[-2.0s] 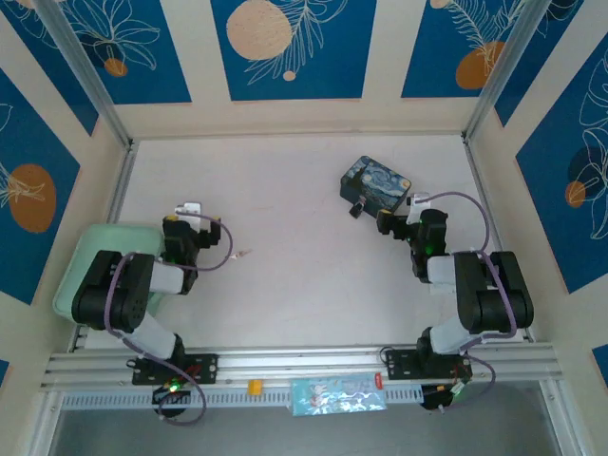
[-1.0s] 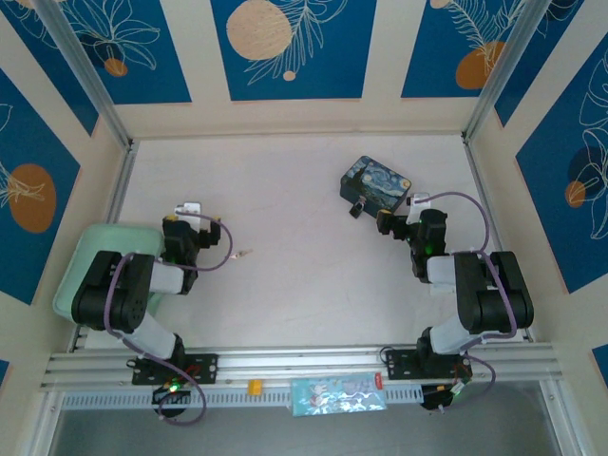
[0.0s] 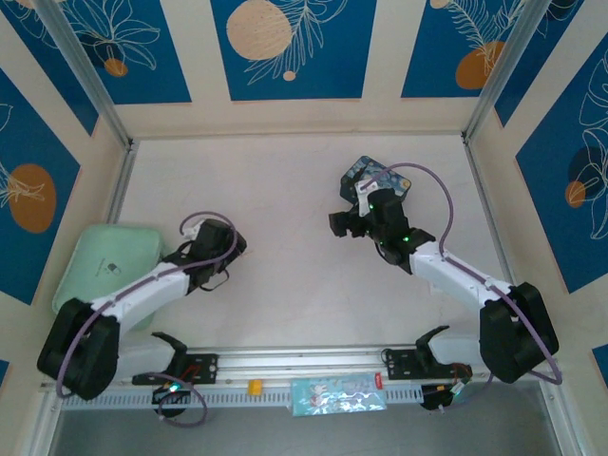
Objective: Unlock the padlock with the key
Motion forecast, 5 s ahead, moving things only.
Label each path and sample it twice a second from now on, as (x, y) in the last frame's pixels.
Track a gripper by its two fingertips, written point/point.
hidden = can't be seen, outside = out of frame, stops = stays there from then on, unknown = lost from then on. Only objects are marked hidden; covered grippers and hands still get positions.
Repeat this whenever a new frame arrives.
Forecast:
small silver keys on ring: (238, 254) hidden hidden hidden (287, 256) (287, 256) (287, 256) (290, 257) (298, 256) (301, 262) (304, 269)
robot's left gripper: (219, 256)/(236, 241) (232, 259)/(244, 247) (235, 252)/(237, 250) (264, 252)/(264, 252) (265, 252)/(284, 242) (220, 240)/(237, 227) (228, 239)/(245, 227) (243, 238)/(257, 227) (270, 250)/(281, 239) (278, 247)/(288, 233) (267, 241)/(280, 228)
robot's right gripper: (338, 214)/(370, 205) (337, 221)/(369, 212) (334, 226)/(365, 215) (331, 231)/(361, 219) (330, 229)/(356, 221) (281, 249)/(295, 239) (287, 257)/(294, 251) (293, 252)/(293, 252) (299, 247)/(299, 247) (301, 249)/(301, 249) (314, 260)/(326, 259)

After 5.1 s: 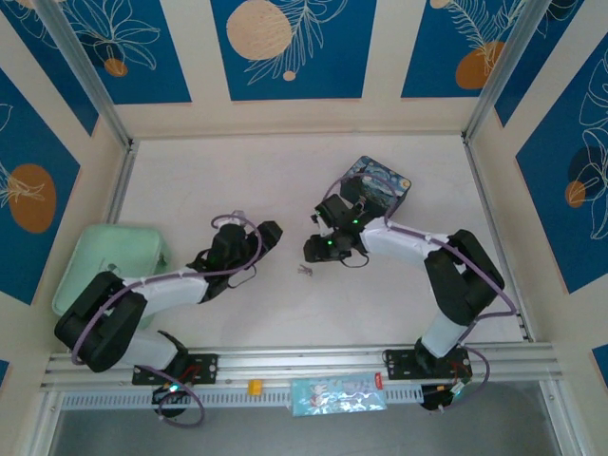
small silver keys on ring: (305, 270) hidden hidden hidden (305, 253) (302, 247) (305, 240) (305, 240) (300, 241) (296, 241) (295, 236)
Starry Night tin box: (375, 188) (375, 188) (375, 188) (375, 188) (375, 188) (375, 188) (375, 188) (375, 188) (357, 192) (326, 198) (305, 203)
small black padlock: (357, 208) (357, 208) (357, 208) hidden hidden hidden hidden (357, 208) (345, 214) (325, 223) (312, 229)
robot's left gripper: (265, 241)/(278, 228) (258, 240)/(271, 226) (256, 240)/(270, 227) (271, 241)/(283, 229) (291, 247)/(298, 239) (302, 242)/(302, 242) (302, 233)/(302, 233) (303, 229)/(303, 229) (295, 229)/(295, 229) (292, 227)/(292, 227) (288, 223)/(288, 223)
robot's right gripper: (311, 256)/(323, 255) (307, 271)/(318, 266) (310, 263)/(310, 263) (311, 260)/(311, 260) (311, 249)/(311, 249) (309, 245)/(310, 245) (342, 222)/(362, 227) (402, 188)/(426, 207) (383, 181)/(405, 195) (348, 186)/(368, 188) (312, 194)/(331, 191)

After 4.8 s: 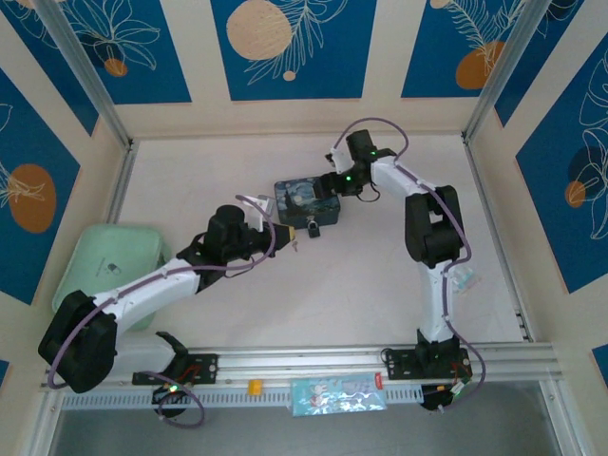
small silver keys on ring: (294, 241) (296, 228) (298, 220) (299, 220) (300, 220) (295, 213) (293, 210) hidden hidden hidden (290, 222)
robot's left gripper: (292, 229)/(292, 229) (286, 215)/(286, 215) (298, 209)/(298, 209) (298, 211)/(298, 211) (301, 210)/(301, 210) (293, 205)/(302, 206) (282, 205)/(290, 198) (288, 216)/(294, 209) (288, 216)/(290, 213) (286, 214)/(286, 214) (283, 213)/(283, 213)
robot's right gripper: (318, 195)/(337, 192) (318, 187)/(336, 181) (299, 240)/(308, 232) (301, 221)/(308, 214) (300, 220)/(302, 217) (301, 222)/(302, 222) (300, 228)/(300, 228) (298, 217)/(298, 217) (294, 216)/(294, 215) (294, 217)/(294, 217) (296, 225)/(310, 206)

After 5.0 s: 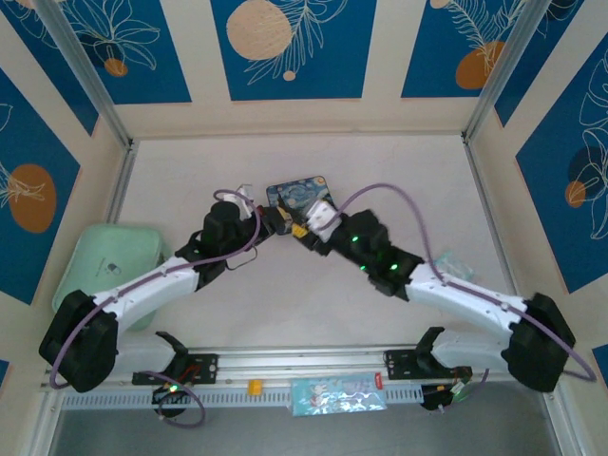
small silver keys on ring: (290, 222) (298, 218) (304, 217) (305, 216) (306, 216) (307, 217) (308, 215) (321, 225) (337, 237) stops
robot's left gripper: (283, 212)/(283, 212) (291, 205)/(291, 205) (299, 206)/(299, 206) (302, 204)/(302, 204) (305, 205)/(305, 205) (301, 204)/(309, 207) (272, 206)/(289, 205) (285, 241)/(301, 234) (311, 225)/(321, 219) (329, 221)/(335, 217) (333, 219)/(333, 219)
robot's right gripper: (297, 224)/(312, 205) (326, 205)/(333, 199) (312, 210)/(313, 207) (306, 212)/(306, 211) (305, 211)/(306, 209) (308, 212)/(308, 212) (312, 215)/(312, 215) (334, 227)/(335, 227) (345, 242)/(346, 242) (337, 234)/(337, 234) (336, 231)/(336, 232)

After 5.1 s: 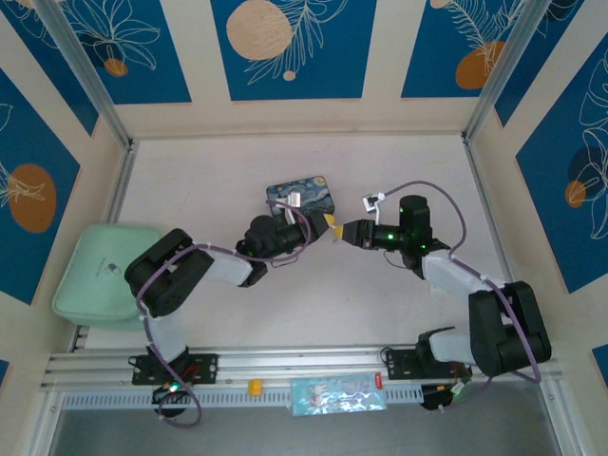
small silver keys on ring: (335, 233) (336, 232) (336, 232) (334, 233) (336, 229) (351, 225) (361, 227) (361, 227) (356, 232) (344, 240) (331, 245)
robot's left gripper: (334, 219)/(334, 219) (333, 219)/(333, 219) (333, 218)/(333, 218) (333, 217)/(333, 217) (331, 217)/(334, 215) (301, 229)/(310, 224) (300, 238)/(312, 234) (307, 231)/(315, 228) (315, 229)/(317, 228) (317, 224)/(318, 222) (318, 223)/(319, 221)
robot's right gripper: (336, 231)/(339, 231) (338, 226)/(341, 226) (334, 228)/(337, 228) (335, 228)/(336, 228) (336, 226)/(336, 226) (358, 225)/(358, 225) (364, 224)/(364, 224) (364, 225)/(364, 225) (360, 230)/(360, 230) (347, 238)/(347, 238) (333, 243)/(333, 243)

